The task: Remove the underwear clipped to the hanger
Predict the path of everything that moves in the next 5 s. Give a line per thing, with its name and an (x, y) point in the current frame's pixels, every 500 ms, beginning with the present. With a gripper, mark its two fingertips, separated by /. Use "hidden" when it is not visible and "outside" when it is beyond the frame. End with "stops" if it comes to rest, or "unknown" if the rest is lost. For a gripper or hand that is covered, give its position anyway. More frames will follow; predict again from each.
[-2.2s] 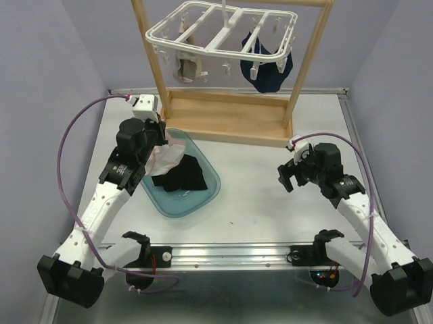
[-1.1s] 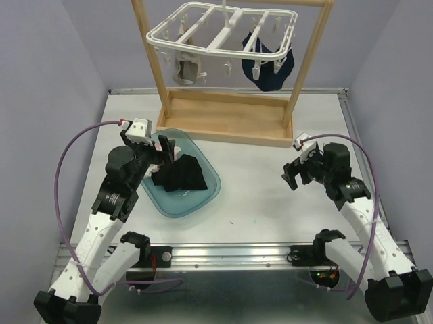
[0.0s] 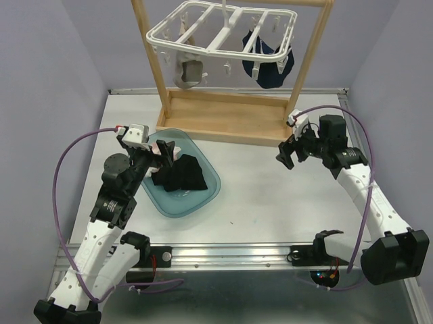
navy underwear with white trim: (267, 63) (265, 66) (268, 64) (265, 66) (269, 59) (262, 65) (263, 79) (273, 89) (270, 100) (266, 104) (257, 105)
grey-beige underwear: (188, 61) (188, 62) (191, 63) (187, 61) (192, 65) (186, 64) (193, 67) (207, 60) (230, 59) (237, 58) (237, 58)
robot's left gripper: (149, 137)/(173, 142) (149, 137)/(173, 142) (149, 138)/(173, 142) (148, 137)/(173, 142) (148, 137)/(172, 141) (148, 137)/(172, 141) (148, 137)/(173, 142) (150, 136)/(174, 142) (160, 136)/(182, 145) (180, 134)/(198, 146) (222, 136)/(239, 147)
robot's right gripper: (275, 157)/(290, 141) (275, 138)/(293, 126) (264, 115)/(282, 105) (258, 99)/(279, 92) (264, 80)/(282, 77) (270, 79)/(270, 79) (266, 102)/(266, 102) (272, 118)/(272, 118) (268, 135)/(268, 135) (256, 131)/(256, 131) (239, 134)/(239, 134)

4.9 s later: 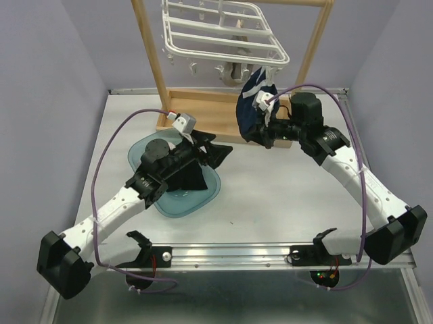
navy underwear with white trim: (256, 106) (258, 103) (253, 103) (248, 103) (244, 103) (238, 102) (239, 103) (247, 107) (250, 107) (252, 108) (255, 109)
robot's left gripper: (215, 135)/(231, 146) (232, 134)/(250, 145) (241, 129)/(245, 131) (237, 127)/(237, 127) (224, 123)/(224, 123) (213, 119)/(213, 119) (212, 121)/(212, 121) (229, 130)/(229, 130) (235, 129)/(235, 129) (236, 130)/(236, 130) (242, 131)/(242, 131)
robot's right gripper: (241, 136)/(241, 136) (235, 133)/(235, 133) (234, 130)/(234, 130) (237, 133)/(243, 122) (267, 129)/(284, 109) (285, 93)/(306, 82) (273, 89)/(287, 78) (274, 101)/(283, 87) (262, 95)/(268, 83) (263, 84)/(273, 73) (262, 79)/(269, 70)

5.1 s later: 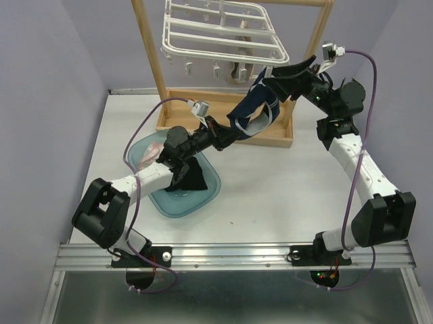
navy underwear with white trim: (256, 109) (258, 109) (258, 108) (257, 107) (251, 107) (248, 107) (250, 107) (249, 107) (250, 107) (294, 93) (258, 113)
grey-beige underwear: (242, 57) (241, 56) (238, 55) (241, 58) (244, 58) (240, 57) (245, 57) (240, 57) (246, 57) (245, 64) (263, 62)
robot's left gripper: (243, 132)/(243, 132) (246, 133)/(246, 133) (246, 133)/(246, 133) (245, 134)/(245, 134) (236, 132)/(236, 132) (235, 131)/(235, 131) (236, 132)/(236, 132) (236, 133)/(236, 133) (227, 127)/(230, 128) (209, 120)/(221, 126) (229, 126)/(240, 139)
robot's right gripper: (263, 77)/(270, 69) (263, 74)/(267, 69) (263, 72)/(264, 71) (263, 79)/(268, 72) (269, 100)/(282, 84) (273, 102)/(286, 98) (266, 91)/(272, 91) (262, 87)/(264, 86) (266, 87)/(266, 87) (287, 87)/(287, 87) (274, 101)/(274, 101)

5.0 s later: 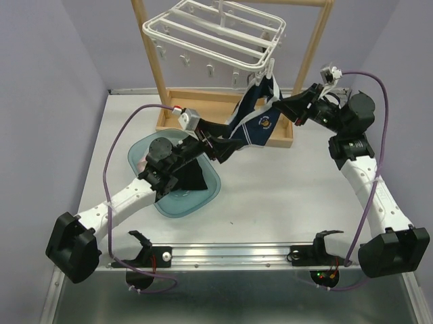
navy underwear with white trim: (256, 115) (258, 116) (255, 117) (249, 116) (238, 119) (233, 117) (232, 116) (233, 117) (233, 119) (218, 142) (212, 141)
grey-beige underwear: (264, 62) (268, 70) (267, 68) (265, 68) (266, 69) (265, 69) (264, 69) (263, 68) (263, 69) (262, 65) (261, 65)
robot's left gripper: (231, 126)/(242, 139) (247, 119)/(259, 134) (254, 114)/(259, 118) (250, 112)/(250, 112) (235, 117)/(235, 117) (224, 114)/(224, 114) (224, 115)/(224, 115) (225, 116)/(225, 116) (226, 117)/(226, 117) (225, 118)/(225, 118) (203, 125)/(203, 125)
robot's right gripper: (273, 102)/(273, 102) (252, 105)/(252, 105) (250, 102)/(250, 102) (251, 101)/(251, 100) (259, 99)/(268, 90) (250, 86)/(259, 77) (251, 77)/(260, 68) (248, 71)/(254, 66) (254, 65)/(255, 64) (255, 64)/(257, 63) (255, 83)/(265, 75)

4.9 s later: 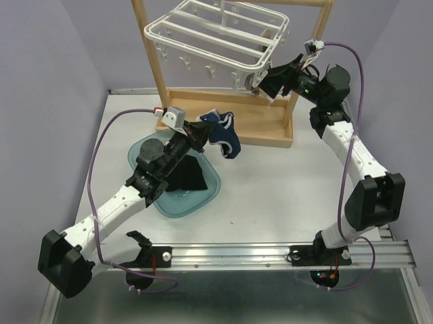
navy underwear with white trim: (222, 133) (185, 161) (179, 173) stops
grey-beige underwear: (261, 66) (261, 63) (258, 65) (259, 63) (258, 64) (258, 62) (257, 62) (256, 62) (270, 80) (272, 97) (258, 108)
white plastic clip hanger: (220, 33) (218, 33) (219, 33) (219, 33) (219, 33) (219, 33) (219, 32) (219, 29) (224, 27) (227, 26) (228, 23)
robot's left gripper: (213, 122)/(213, 122) (174, 134)/(174, 134) (161, 152)/(177, 145) (151, 145)/(171, 138) (145, 141)/(170, 144) (144, 146)/(170, 151) (145, 146)/(170, 150) (144, 145)/(169, 150) (148, 144)/(173, 151) (168, 142)/(188, 155) (190, 138)/(206, 151)
robot's right gripper: (254, 79)/(264, 71) (258, 98)/(270, 89) (260, 119)/(275, 107) (265, 118)/(282, 107) (260, 123)/(276, 112) (251, 98)/(270, 91) (253, 82)/(273, 77) (262, 74)/(262, 74) (272, 70)/(272, 70) (270, 88)/(270, 88) (250, 108)/(250, 108)

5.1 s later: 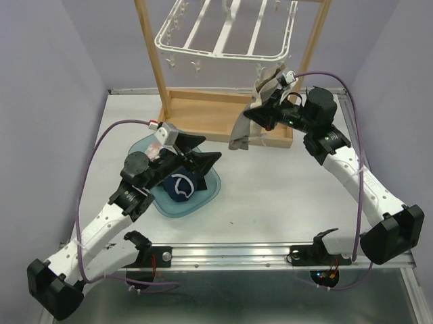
grey-beige underwear: (254, 110) (258, 107) (260, 107) (258, 107) (260, 109) (266, 112) (276, 114) (278, 117) (277, 120) (277, 120) (285, 163)
robot's left gripper: (205, 137)/(220, 151) (230, 123)/(250, 135) (248, 125)/(250, 126) (244, 127)/(244, 127) (247, 131)/(247, 131) (261, 139)/(261, 139) (276, 144)/(276, 144) (284, 146)/(284, 146) (288, 146)/(288, 146) (289, 149)/(289, 149) (290, 149)/(290, 149)
robot's right gripper: (245, 111)/(245, 111) (243, 112)/(243, 112) (242, 112)/(243, 112) (259, 118)/(272, 105) (279, 84)/(295, 78) (278, 69)/(293, 66) (280, 67)/(296, 65) (277, 68)/(292, 66) (268, 72)/(285, 70) (271, 69)/(284, 66) (277, 63)/(281, 62)

